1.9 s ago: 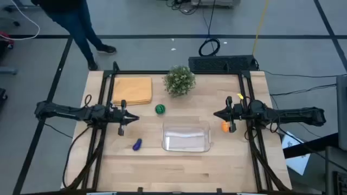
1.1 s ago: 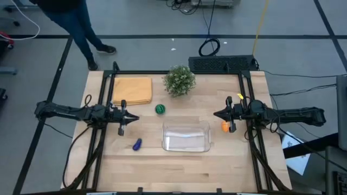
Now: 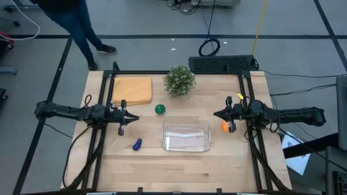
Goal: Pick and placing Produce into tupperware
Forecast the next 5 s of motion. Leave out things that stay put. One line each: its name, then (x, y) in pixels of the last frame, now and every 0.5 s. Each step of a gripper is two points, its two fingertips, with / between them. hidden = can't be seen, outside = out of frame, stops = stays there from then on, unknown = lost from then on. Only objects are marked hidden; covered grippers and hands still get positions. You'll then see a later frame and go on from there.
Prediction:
robot's left gripper: (139, 118)/(139, 119) (139, 117)/(139, 119) (138, 114)/(138, 115) (139, 114)/(139, 114) (139, 111)/(139, 111) (138, 102)/(138, 102) (144, 98)/(144, 98) (153, 95)/(153, 95) (162, 92)/(162, 92) (166, 93)/(166, 93) (160, 99)/(160, 99)

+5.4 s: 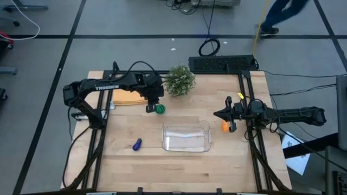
robot's left gripper: (159, 100)/(159, 103) (160, 99)/(159, 109) (159, 101)/(159, 112) (160, 103)/(160, 113) (161, 102)/(161, 112) (161, 103)/(160, 113) (161, 105)/(160, 115) (161, 105)/(160, 115) (161, 106)/(161, 114) (160, 103)/(160, 111) (161, 101)/(160, 110)

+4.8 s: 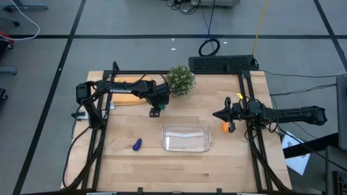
green toy watermelon: (160, 105) (163, 104) (165, 101) (160, 96) (152, 95) (145, 95) (143, 100) (142, 105) (142, 107) (142, 110) (142, 113)
robot's left gripper: (160, 101)/(160, 110) (164, 100)/(163, 109) (166, 96)/(164, 105) (160, 90)/(158, 101) (149, 88)/(147, 99) (143, 87)/(143, 99) (143, 95)/(142, 107) (143, 102)/(142, 113) (144, 106)/(142, 116) (142, 107)/(140, 118) (143, 112)/(141, 122)

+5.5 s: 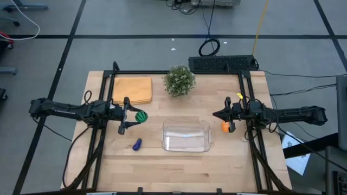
green toy watermelon: (142, 116) (142, 115) (147, 116) (158, 118) (167, 119) (171, 119) (178, 118) (183, 123) (179, 126) (178, 128) (178, 130)
robot's left gripper: (143, 112)/(141, 123) (143, 111)/(142, 122) (149, 112)/(146, 123) (160, 113)/(158, 124) (169, 115)/(166, 125) (173, 114)/(170, 124) (179, 114)/(177, 124) (184, 119)/(181, 128) (180, 122)/(177, 131) (178, 123)/(177, 132) (179, 126)/(178, 135)

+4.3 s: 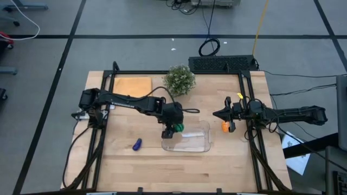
green toy watermelon: (178, 127) (178, 129) (178, 131) (177, 133) (177, 134) (177, 134) (176, 134) stops
robot's left gripper: (179, 122)/(177, 132) (178, 124)/(177, 134) (179, 126)/(178, 136) (178, 129)/(177, 138) (178, 130)/(176, 139) (177, 130)/(175, 139) (177, 130)/(175, 139) (177, 129)/(175, 140) (177, 130)/(175, 142) (177, 129)/(175, 141) (177, 123)/(174, 135)

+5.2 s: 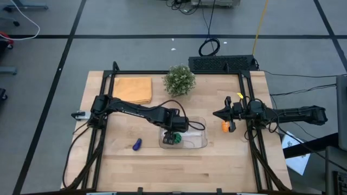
robot's left gripper: (177, 123)/(175, 133) (176, 127)/(176, 128) (177, 120)/(177, 120) (172, 112)/(172, 112) (159, 110)/(159, 110) (154, 107)/(154, 107) (147, 105)/(147, 105) (145, 112)/(145, 112) (139, 110)/(139, 110) (138, 115)/(138, 115) (138, 116)/(138, 116)

